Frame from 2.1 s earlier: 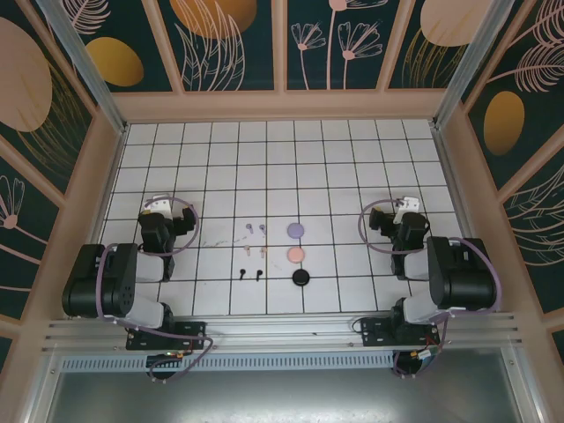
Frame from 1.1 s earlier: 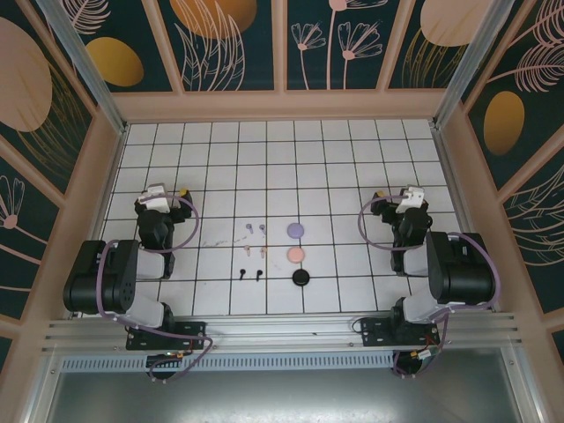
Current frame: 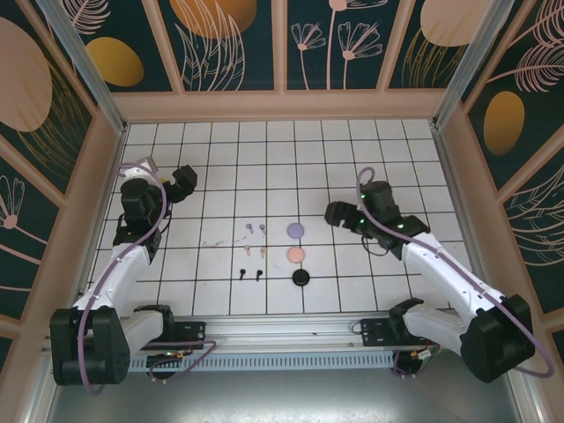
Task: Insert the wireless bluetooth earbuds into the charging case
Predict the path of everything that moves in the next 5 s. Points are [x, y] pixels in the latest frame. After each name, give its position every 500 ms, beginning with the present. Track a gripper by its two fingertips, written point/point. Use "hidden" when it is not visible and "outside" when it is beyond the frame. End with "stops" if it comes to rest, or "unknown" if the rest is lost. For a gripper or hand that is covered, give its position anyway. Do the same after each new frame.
black round charging case: [300, 278] [300, 278] [300, 278] [300, 278] [300, 278] [300, 278] hidden [285, 189] [278, 187] [269, 185] [264, 183]
robot's left gripper: [165, 179]/[189, 168] [192, 195]/[211, 183] [191, 200]/[210, 187] [190, 201]/[210, 187] [191, 201]/[211, 188] [191, 201]/[211, 188] [191, 199]/[209, 183] [206, 197]/[221, 186] [236, 204]/[250, 199] [254, 201]/[265, 199] [256, 192]/[265, 190]
robot's right gripper: [331, 212]/[356, 219] [303, 259]/[330, 261] [289, 269]/[316, 268] [289, 275]/[315, 275] [291, 276]/[314, 276] [294, 276]/[312, 276] [294, 272]/[307, 273] [284, 197]/[296, 202] [274, 187]/[284, 194] [264, 179]/[274, 187] [260, 179]/[269, 187]

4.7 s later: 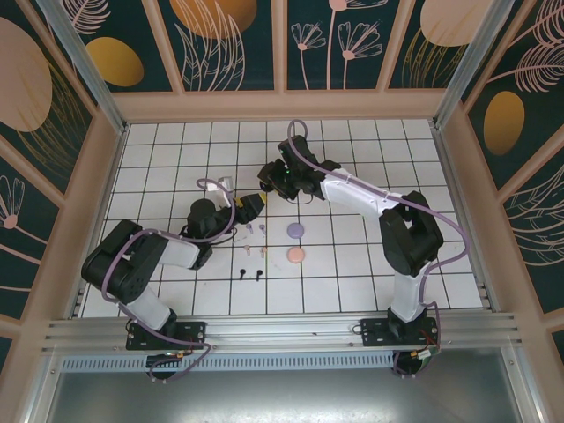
black round charging case: [266, 184] [263, 182] [262, 182] [262, 182] [267, 182] [279, 183] [289, 184] stops
robot's left gripper: [255, 197]/[265, 195] [257, 190]/[266, 189] [259, 187]/[264, 186] [261, 186]/[263, 186] [262, 188]/[265, 188] [278, 187]/[281, 187] [286, 186]/[287, 187] stops
robot's right gripper: [262, 178]/[272, 187] [258, 179]/[267, 187] [257, 178]/[266, 186] [257, 178]/[266, 186] [276, 155]/[291, 172] [306, 180]/[323, 183] [295, 191]/[309, 189] [293, 186]/[305, 185] [304, 185]/[316, 186] [296, 183]/[307, 181] [290, 184]/[298, 183]

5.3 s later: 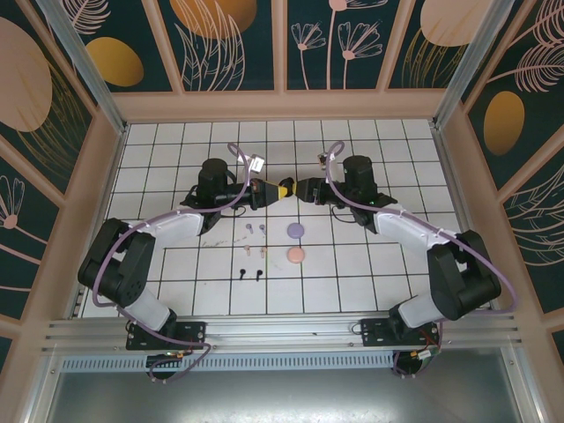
black round charging case: [286, 187] [287, 186] [288, 185] [288, 184] [288, 184] [288, 184] [288, 184] [297, 173] [303, 174] [297, 179] [289, 182]
robot's left gripper: [284, 190]/[285, 191] [284, 189]/[285, 190] [286, 188]/[287, 189] [286, 187]/[287, 188] [286, 187]/[287, 189] [287, 188]/[288, 189] [287, 187]/[288, 189] [278, 180]/[288, 186] [272, 160]/[284, 173] [279, 175]/[285, 184] [283, 180]/[287, 187]
robot's right gripper: [293, 187]/[302, 186] [295, 187]/[303, 187] [301, 187]/[308, 186] [299, 187]/[304, 187] [296, 188]/[300, 188] [295, 186]/[298, 186] [296, 186]/[296, 186] [303, 176]/[303, 176] [313, 172]/[313, 172] [305, 180]/[305, 180] [296, 181]/[296, 181]

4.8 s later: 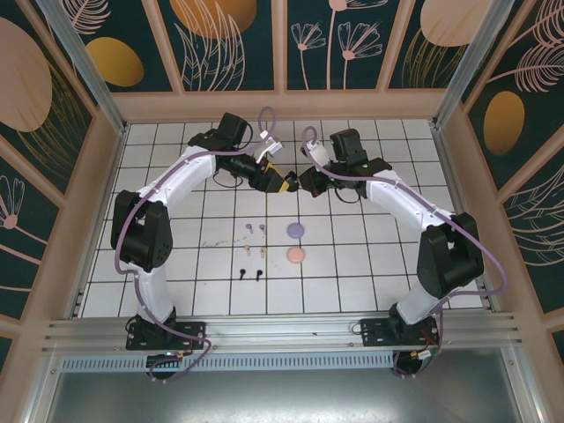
black round charging case: [291, 182] [287, 182] [286, 182] [285, 182] [286, 185] [268, 172] [239, 152] [212, 137] [197, 133] stops
robot's left gripper: [281, 178]/[287, 186] [284, 181]/[287, 186] [283, 183]/[285, 186] [283, 184]/[285, 186] [284, 187]/[285, 188] [266, 176]/[267, 177] [240, 150]/[242, 151] [214, 142]/[217, 142] [197, 136]/[199, 135] stops
robot's right gripper: [299, 181]/[299, 181] [295, 180]/[295, 180] [293, 181]/[293, 181] [292, 181]/[293, 181] [293, 182]/[296, 179] [300, 175]/[313, 171] [260, 233]/[274, 231] [244, 255]/[258, 254] [239, 266]/[249, 265] [239, 270]/[249, 270] [239, 272]/[248, 271]

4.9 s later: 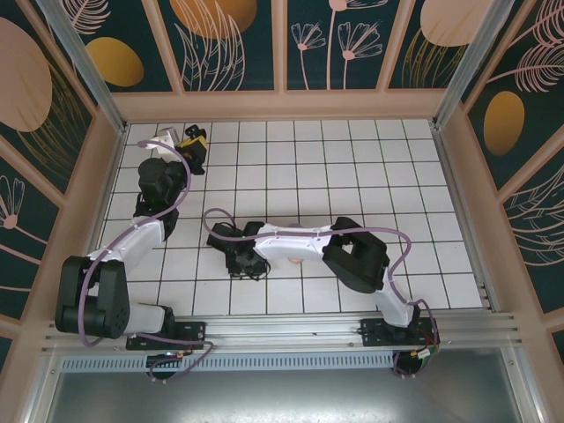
black round charging case: [196, 134] [196, 134] [199, 133] [207, 144] [235, 164] [261, 179] [272, 182] stops
robot's left gripper: [197, 138]/[200, 138] [198, 139]/[201, 138] [199, 138]/[202, 138] [207, 145]/[210, 146] [232, 169]/[235, 171] [261, 186]/[262, 189] [271, 187]/[273, 190] [274, 185]/[275, 189] stops
robot's right gripper: [239, 272]/[248, 271] [242, 272]/[247, 272] [242, 265]/[246, 264] [273, 210]/[277, 210] [294, 174]/[298, 174] [291, 158]/[295, 157] [281, 170]/[285, 168] [278, 174]/[281, 172] [277, 174]/[280, 173] [277, 176]/[279, 175] [274, 181]/[280, 177]

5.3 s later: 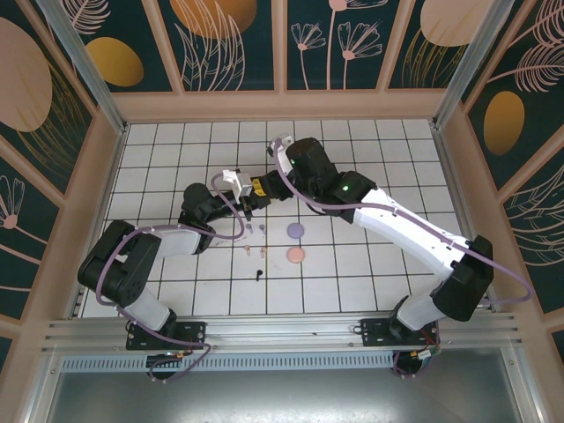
black round charging case: [276, 180] [278, 179] [264, 172] [244, 158] [225, 155] [214, 153] [214, 153] [213, 153] [215, 153] [219, 151] [230, 160]
black earbud: hidden hidden [262, 172] [241, 159] [223, 156] [211, 155] [211, 155] [211, 155] [213, 154] [216, 152] [227, 160]
robot's left gripper: [276, 185]/[277, 188] [275, 182]/[277, 186] [262, 178]/[264, 181] [243, 161]/[247, 163] [223, 156]/[226, 157] [215, 159]/[218, 160] [215, 159]/[218, 160] [215, 159]/[219, 160] [217, 159]/[220, 160] [220, 158]/[223, 160] [234, 169]/[236, 172]
robot's right gripper: [265, 178]/[280, 169] [270, 155]/[291, 150] [296, 180]/[315, 181] [272, 240]/[289, 241] [257, 269]/[273, 269] [254, 273]/[267, 273] [253, 273]/[264, 273] [255, 273]/[264, 273] [258, 273]/[263, 272] [261, 247]/[266, 247] [293, 179]/[298, 180]

